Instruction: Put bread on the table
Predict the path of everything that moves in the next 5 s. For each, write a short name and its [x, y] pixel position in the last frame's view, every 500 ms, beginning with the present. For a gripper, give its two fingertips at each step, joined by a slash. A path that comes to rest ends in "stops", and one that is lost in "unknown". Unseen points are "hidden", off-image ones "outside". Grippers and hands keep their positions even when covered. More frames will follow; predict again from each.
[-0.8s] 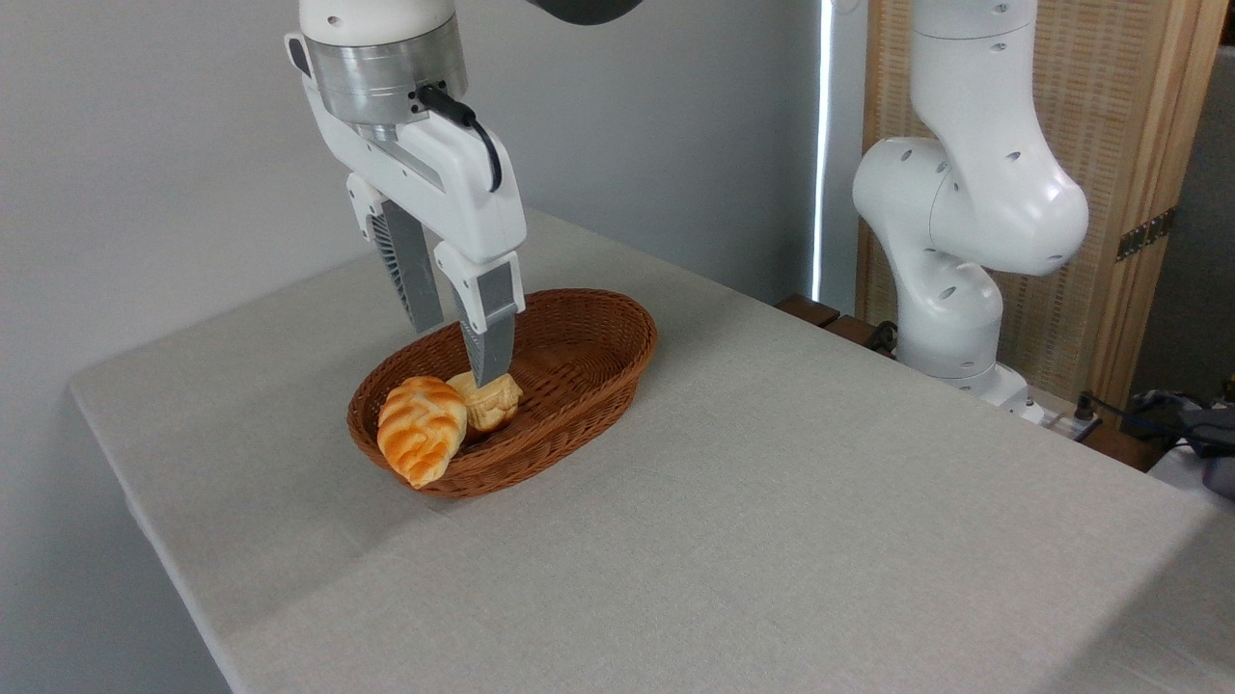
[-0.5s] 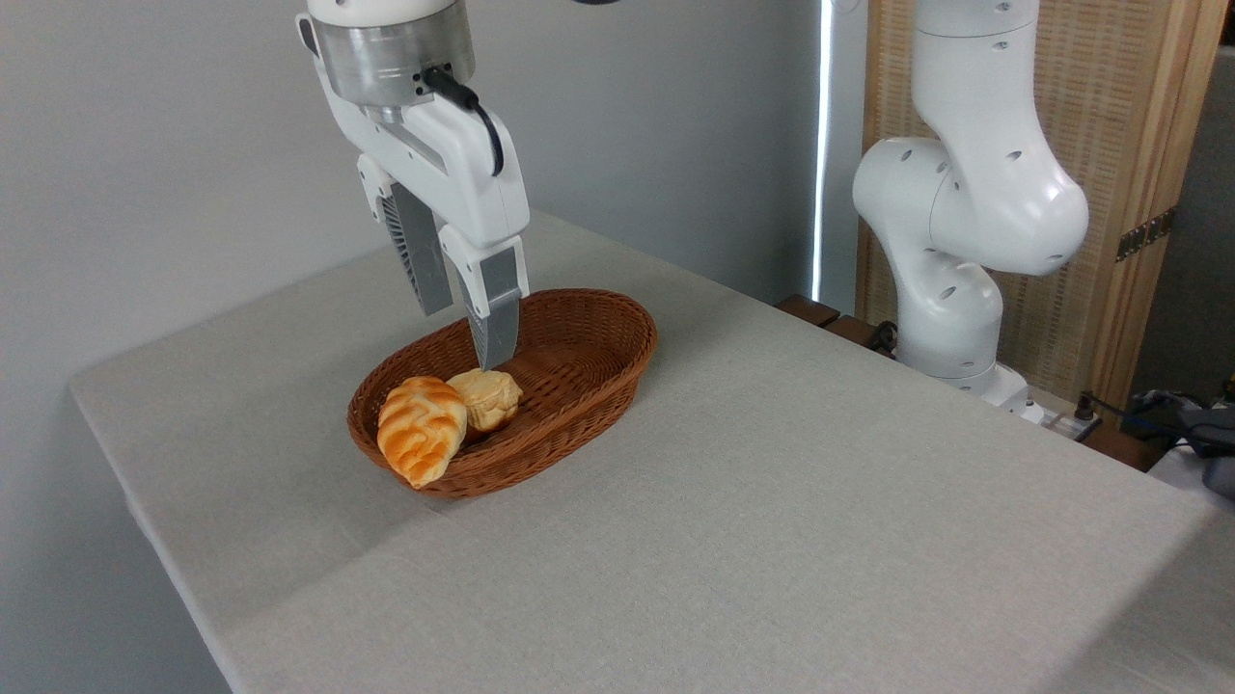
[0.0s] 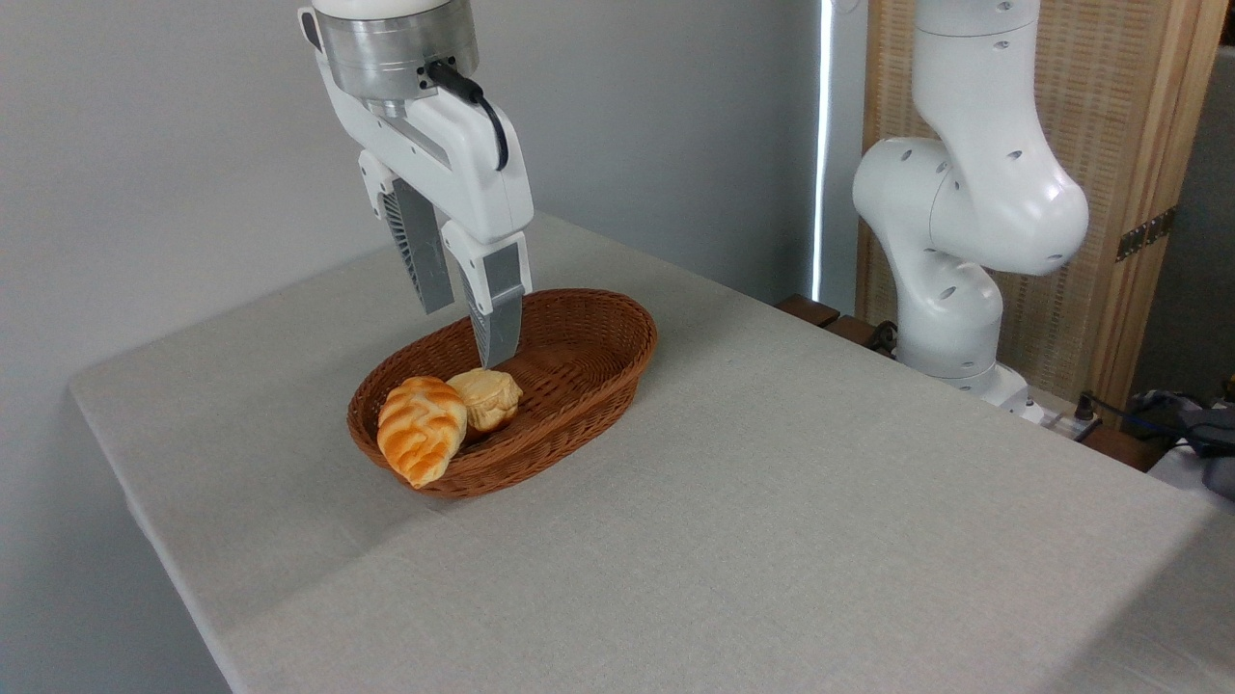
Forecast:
robot gripper: [438, 312]/[496, 366] [455, 314]/[513, 368] [450, 312]/[502, 364] [403, 345]/[481, 380] [394, 391]/[486, 387] [378, 414]/[467, 413] [380, 422]/[465, 422] [367, 432]/[452, 428] [373, 429]/[443, 427] [380, 426]/[435, 426] [384, 423]/[430, 425]

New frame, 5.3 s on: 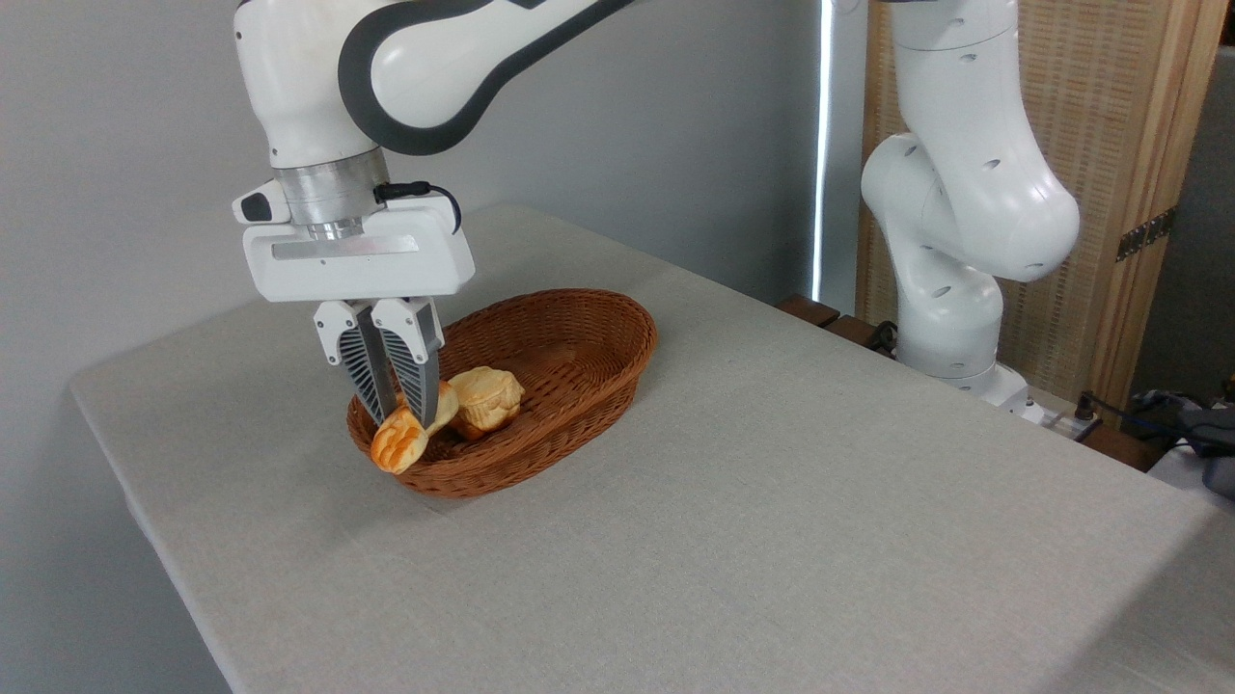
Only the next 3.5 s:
long golden striped bread: [413, 422] [426, 414] [513, 372] [540, 362] [524, 473] [518, 491] stops
robot gripper: [384, 422]/[428, 424] [396, 407]/[440, 416] [484, 359]/[519, 376] [519, 349]/[542, 372] [524, 349]/[563, 387] [533, 349]/[580, 388] [516, 332]/[574, 376] [502, 320]/[567, 368]

